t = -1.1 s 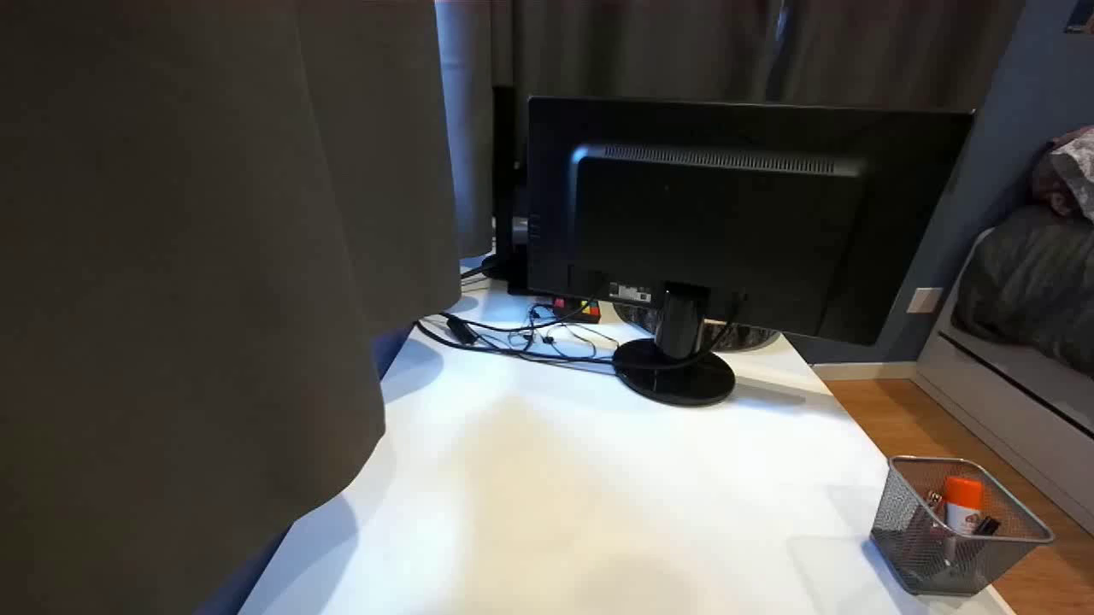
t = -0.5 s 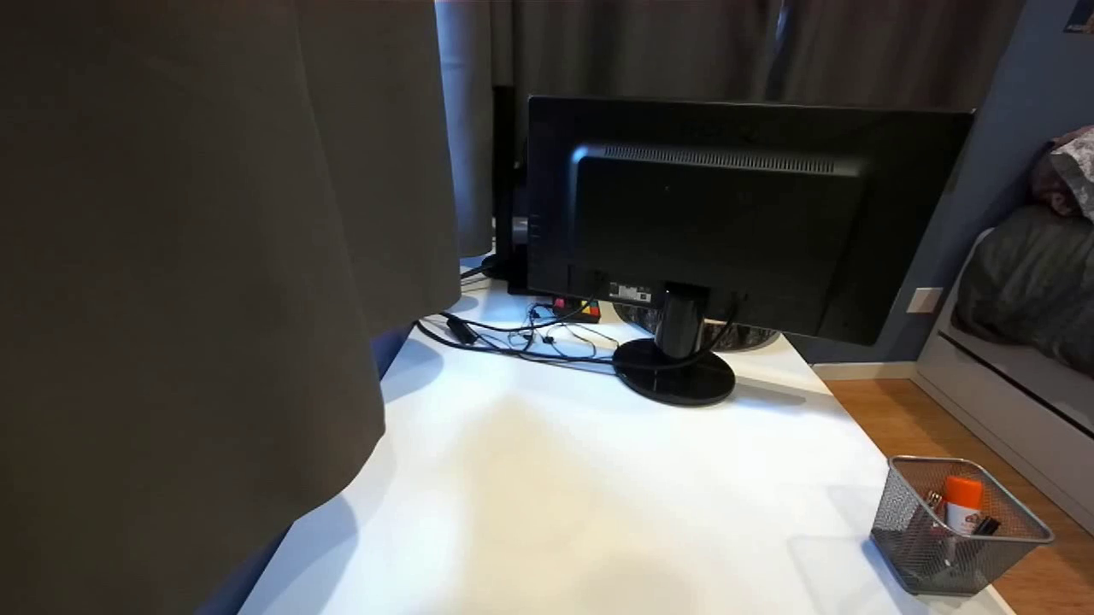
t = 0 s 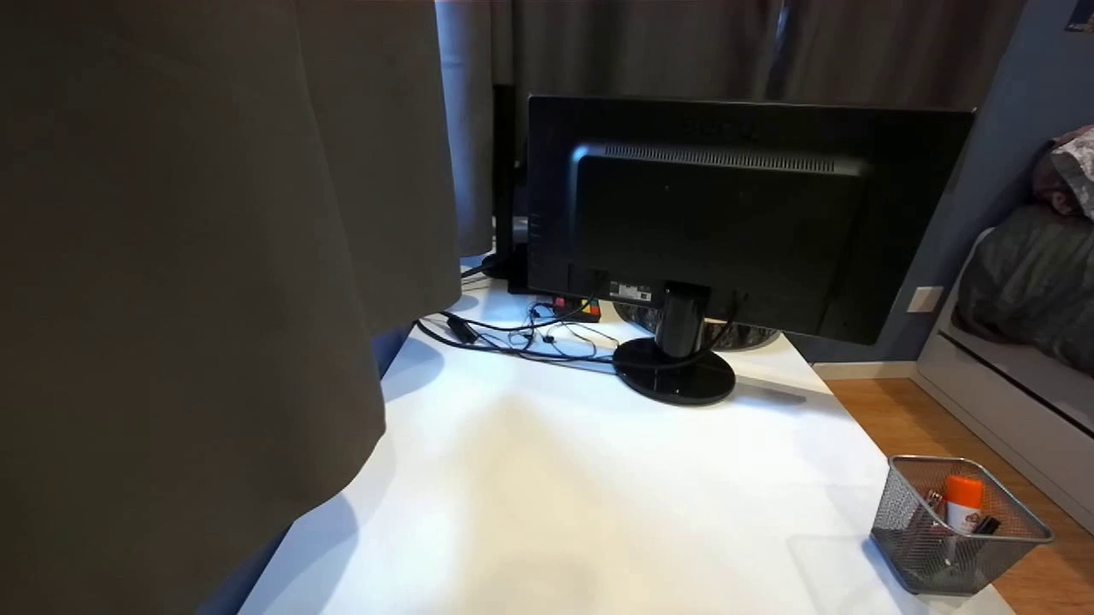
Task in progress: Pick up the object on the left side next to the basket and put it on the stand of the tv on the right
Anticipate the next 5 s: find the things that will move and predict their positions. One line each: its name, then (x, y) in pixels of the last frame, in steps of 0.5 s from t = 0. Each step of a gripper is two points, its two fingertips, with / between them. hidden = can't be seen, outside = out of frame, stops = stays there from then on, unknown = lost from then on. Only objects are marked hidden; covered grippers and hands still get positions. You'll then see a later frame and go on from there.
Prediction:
gripper: outside (950, 385)/(967, 424) (896, 392)/(923, 438) (755, 468)/(796, 532) (710, 526)/(766, 601) outside (638, 613)/outside outside outside outside outside

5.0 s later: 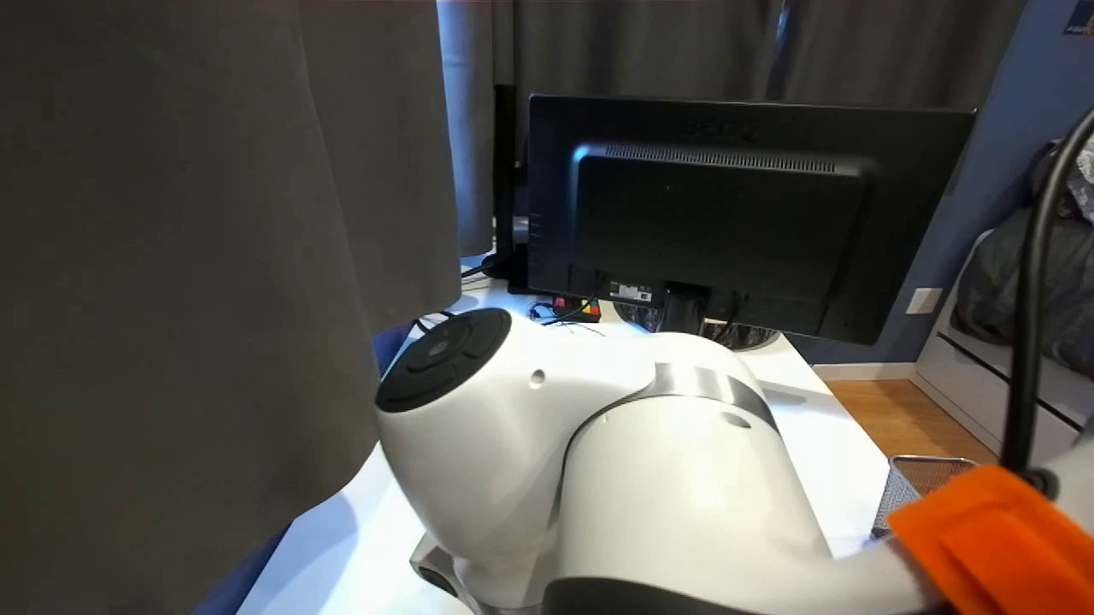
black and silver stapler: hidden (599, 589) (629, 526) (691, 435) (720, 392) (712, 381) (698, 377) (689, 377) (689, 380) hidden hidden
gripper: outside (630, 579)/(633, 601) (658, 532)/(658, 550) (717, 438)/(712, 451) (753, 401)/(749, 413) (728, 369)/(727, 381) (709, 371)/(711, 383) (711, 374)/(711, 386) (730, 370)/(730, 382) (717, 364)/(717, 376) (703, 363)/(703, 386)

